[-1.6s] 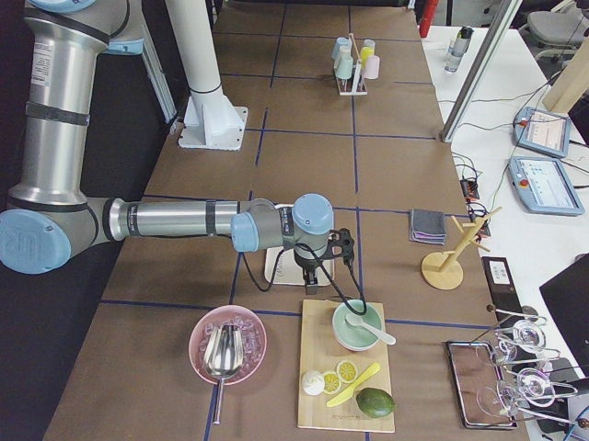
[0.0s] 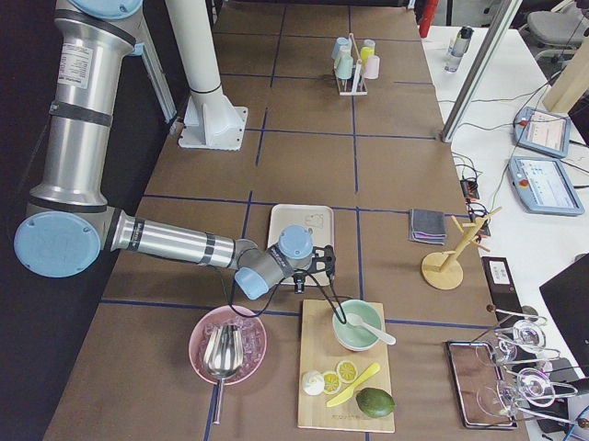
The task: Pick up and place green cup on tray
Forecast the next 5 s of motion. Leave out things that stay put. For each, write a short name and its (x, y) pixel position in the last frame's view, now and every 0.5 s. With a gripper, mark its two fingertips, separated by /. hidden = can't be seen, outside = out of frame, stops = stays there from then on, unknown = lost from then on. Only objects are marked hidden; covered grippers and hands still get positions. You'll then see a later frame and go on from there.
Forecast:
cream rectangular tray: (300, 243) (300, 243) (300, 243) (299, 241) (298, 239) (302, 229) (309, 211) (324, 175) (337, 138) (326, 133) (318, 131)
robot's right gripper: (299, 270)/(300, 288) (298, 277)/(298, 288) (297, 280)/(297, 288) (296, 282)/(296, 287) (297, 282)/(297, 283) (299, 266)/(299, 268) (310, 242)/(310, 243) (328, 199)/(328, 200) (334, 167)/(334, 168) (323, 155)/(323, 156) (314, 155)/(314, 156)

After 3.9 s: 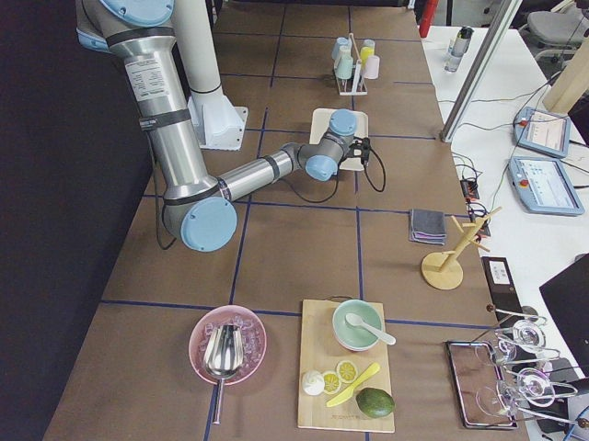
cream rectangular tray: (338, 139) (327, 134) (318, 131) (315, 132) stops
robot's right gripper: (335, 169)/(335, 170) (324, 155)/(324, 156) (315, 155)/(315, 155) (312, 156)/(312, 157) (311, 158)/(311, 159) (312, 152)/(312, 159) (331, 147)/(330, 166) (356, 164)/(360, 184) (354, 206)/(366, 230) (313, 268)/(324, 297) (298, 281)/(304, 312)

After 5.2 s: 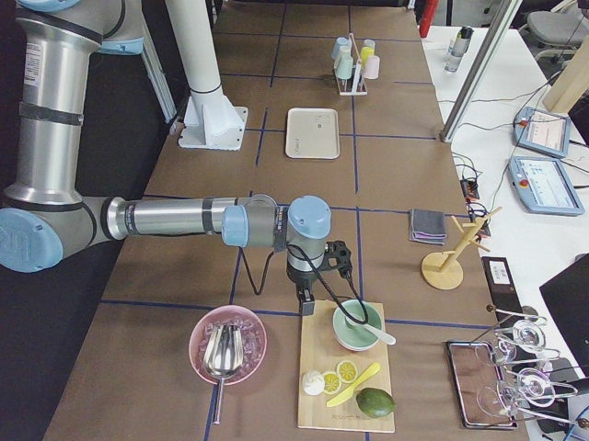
robot's left gripper: outside outside (370, 0)/(356, 8) (361, 24)/(344, 30) (358, 31)/(339, 39) (356, 32)/(338, 34) (353, 31)/(336, 30) (347, 42)/(331, 37) (346, 49)/(332, 42) (351, 59)/(337, 53) (353, 65)/(339, 59)
robot's right gripper: (298, 280)/(303, 311) (298, 280)/(304, 310) (298, 278)/(304, 309) (297, 279)/(303, 310) (296, 280)/(302, 311) (295, 282)/(301, 313) (293, 283)/(298, 314) (291, 286)/(295, 317) stops

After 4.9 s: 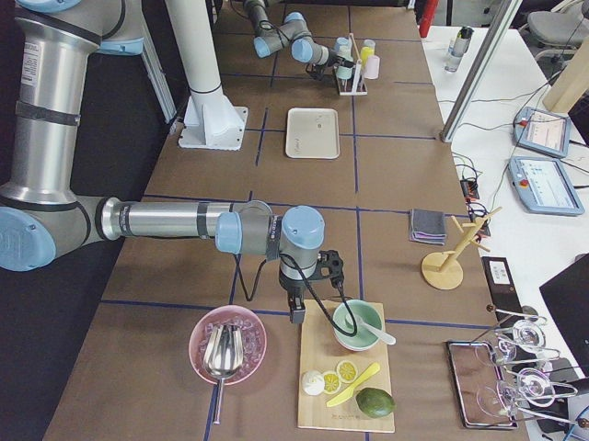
green cup: (344, 67) (345, 67) (345, 67) (345, 67) (346, 66) (348, 61) (351, 52) (350, 40) (343, 40) (333, 46) (329, 54)
robot's left gripper: (353, 65)/(339, 58) (353, 67)/(339, 61) (354, 71)/(340, 65) (354, 73)/(340, 66) (354, 71)/(343, 67) (355, 69)/(345, 65) (359, 58)/(349, 55) (360, 46)/(350, 44) (351, 42)/(341, 43) (342, 45)/(329, 52) (336, 52)/(324, 61)

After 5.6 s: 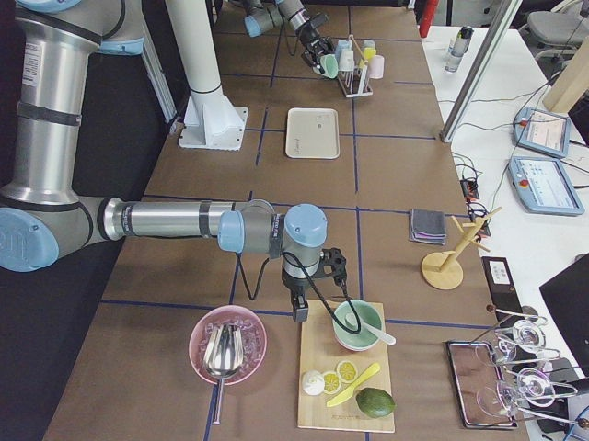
green cup: (326, 65) (328, 76) (328, 94) (328, 104) (328, 113) (328, 121) stops
robot's left gripper: (337, 67)/(327, 74) (338, 78)/(329, 82) (337, 96)/(328, 100) (338, 108)/(326, 115) (338, 120)/(325, 127) (336, 118)/(322, 126) (334, 116)/(319, 124) (335, 110)/(318, 118) (346, 95)/(330, 103) (353, 88)/(336, 97) (353, 67)/(337, 78)

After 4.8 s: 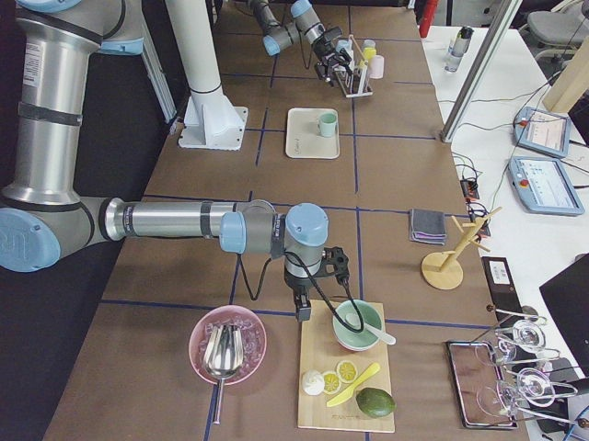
robot's left gripper: (352, 77)/(336, 87) (355, 57)/(338, 68) (359, 34)/(344, 43) (361, 5)/(354, 15) outside outside outside stops

